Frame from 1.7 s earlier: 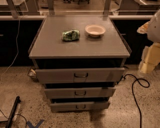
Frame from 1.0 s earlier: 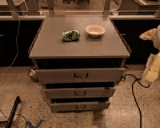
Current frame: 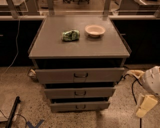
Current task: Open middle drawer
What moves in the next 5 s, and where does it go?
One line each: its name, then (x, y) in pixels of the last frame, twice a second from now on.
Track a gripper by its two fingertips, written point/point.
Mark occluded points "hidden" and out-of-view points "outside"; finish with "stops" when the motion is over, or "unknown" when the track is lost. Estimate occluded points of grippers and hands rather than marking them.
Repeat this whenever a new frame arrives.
robot gripper: (127, 72)/(136, 117) (124, 80)/(129, 121) (120, 87)/(121, 125) (117, 93)/(115, 127) (114, 91)/(111, 122) (112, 89)/(108, 117) (109, 89)/(104, 117) (105, 90)/(98, 116) (102, 89)/(95, 115) (102, 88)/(93, 113) (101, 87)/(93, 111)

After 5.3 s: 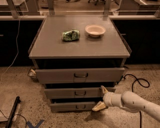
robot gripper: (101, 86)/(93, 110) (101, 85)/(92, 106) (101, 83)/(92, 102) (101, 82)/(92, 99) (102, 80)/(92, 97) (101, 81)/(93, 99) (100, 82)/(93, 103) (98, 82)/(92, 101) (96, 84)/(92, 97) (94, 87)/(92, 93) (94, 88)/(92, 94)

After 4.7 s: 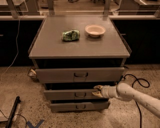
gray drawer with black handle: (80, 93) (80, 93) (80, 95) (80, 96) (80, 97) (80, 97) (80, 97) (80, 96) (80, 97) (80, 98) (80, 100)
robot gripper: (94, 88)/(92, 93) (94, 89)/(92, 94) (94, 92)/(93, 97) (95, 95)/(94, 100) (96, 96)/(94, 101) (95, 96)/(94, 101) (95, 95)/(94, 101) (99, 89)/(94, 104) (99, 90)/(95, 104) (98, 97)/(96, 103) (98, 103)/(97, 107)

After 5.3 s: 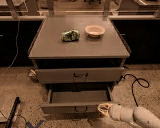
robot gripper: (98, 106)/(98, 108) (101, 113)/(101, 115) (104, 120)/(104, 123) (101, 105)/(100, 116) (100, 90)/(96, 120) (101, 91)/(96, 121) (101, 92)/(97, 121) (101, 92)/(97, 119) (99, 92)/(95, 119) (99, 94)/(95, 118) (98, 95)/(94, 113)

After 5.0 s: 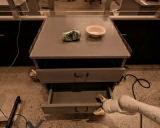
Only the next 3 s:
gray drawer with black handle: (80, 101) (81, 102) stops
robot gripper: (98, 95)/(94, 113) (95, 102)/(94, 112) (95, 105)/(94, 113) (96, 106)/(95, 114) (96, 107)/(95, 114) (96, 106)/(95, 114) (97, 102)/(95, 113)

